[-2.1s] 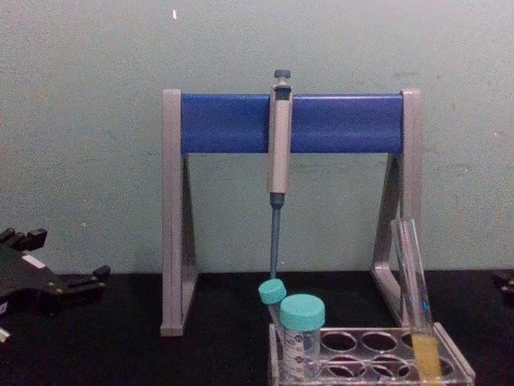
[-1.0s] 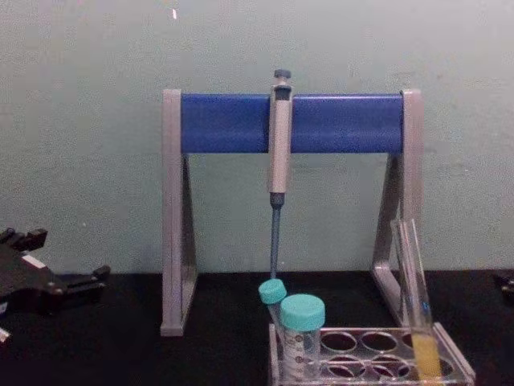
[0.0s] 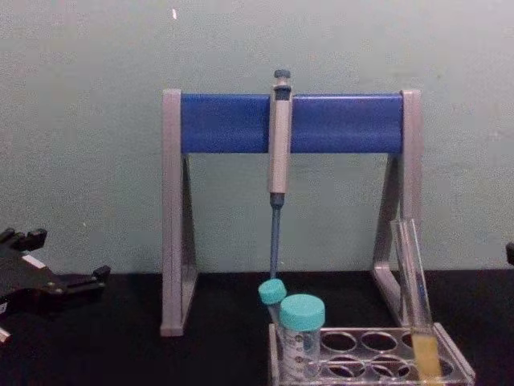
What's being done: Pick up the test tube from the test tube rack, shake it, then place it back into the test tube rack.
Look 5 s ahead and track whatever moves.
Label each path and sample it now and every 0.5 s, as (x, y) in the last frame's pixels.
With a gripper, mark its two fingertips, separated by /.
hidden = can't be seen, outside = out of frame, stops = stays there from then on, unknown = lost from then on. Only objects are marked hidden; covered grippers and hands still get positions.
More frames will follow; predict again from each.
robot's right gripper: (512, 249)/outside outside (462, 249)/(506, 200) (415, 277)/(453, 232) (393, 283)/(429, 245) (385, 284)/(419, 251) (385, 285)/(419, 252) (385, 284)/(419, 250) (388, 279)/(414, 254) (398, 271)/(408, 261) (400, 270)/(408, 262)

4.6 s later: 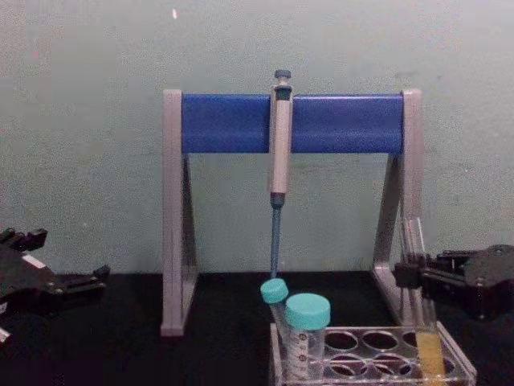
glass test tube with yellow liquid: (423, 309) (425, 305) (427, 301) (432, 281) (439, 251) (433, 219) (419, 185) (412, 163) (436, 185) (446, 197) (438, 193)
robot's right gripper: (400, 270)/(408, 262) (400, 270)/(408, 262) (401, 270)/(409, 262) (420, 222)/(429, 217) (426, 186)/(435, 181) (438, 154)/(448, 149) (430, 114)/(440, 110) (392, 105)/(402, 102) (398, 132)/(406, 130) (434, 128)/(445, 121) (405, 99)/(416, 95)

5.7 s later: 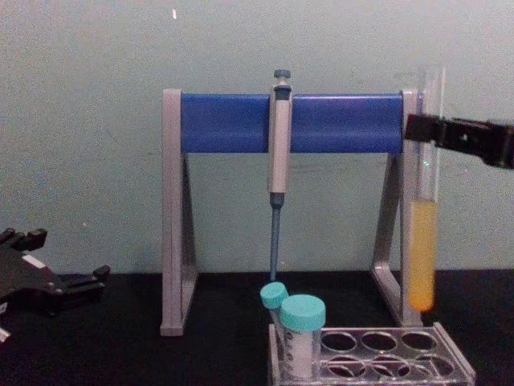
glass test tube with yellow liquid: (426, 189) (450, 183) (418, 163) (413, 184) (447, 184) (428, 170) (421, 171) (446, 195) (444, 220) (443, 246) (441, 269)
robot's right gripper: (410, 125)/(418, 123) (430, 127)/(441, 121) (404, 105)/(415, 102) (391, 118)/(399, 117) (439, 131)/(449, 128) (405, 98)/(415, 96) (409, 109)/(417, 108) (432, 130)/(440, 127) (430, 179)/(438, 174) (425, 197)/(433, 191) (422, 210)/(430, 204)

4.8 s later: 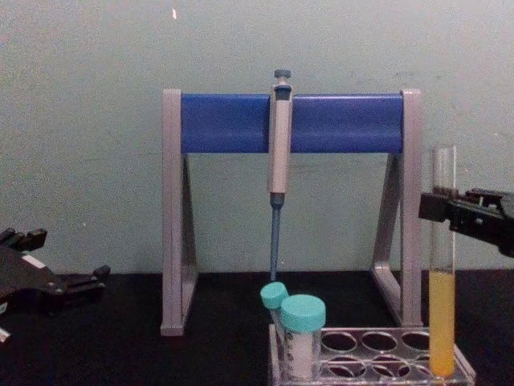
glass test tube with yellow liquid: (443, 261) (439, 281) (441, 290) (438, 295) (436, 302) (435, 308) (434, 310) (427, 310) (419, 310) stops
robot's right gripper: (424, 202)/(432, 196) (420, 225)/(428, 218) (426, 235)/(434, 229) (421, 245)/(429, 238) (418, 258)/(425, 251) (416, 270)/(424, 263) (415, 273)/(423, 266) (415, 274)/(423, 266) (406, 281)/(426, 262) (402, 287)/(433, 256) (408, 252)/(444, 222)

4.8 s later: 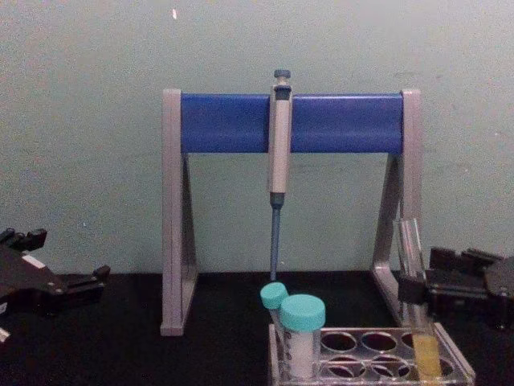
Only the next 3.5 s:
robot's right gripper: (401, 284)/(434, 253) (463, 171)/(512, 152) (497, 253)/outside (496, 281)/outside stops

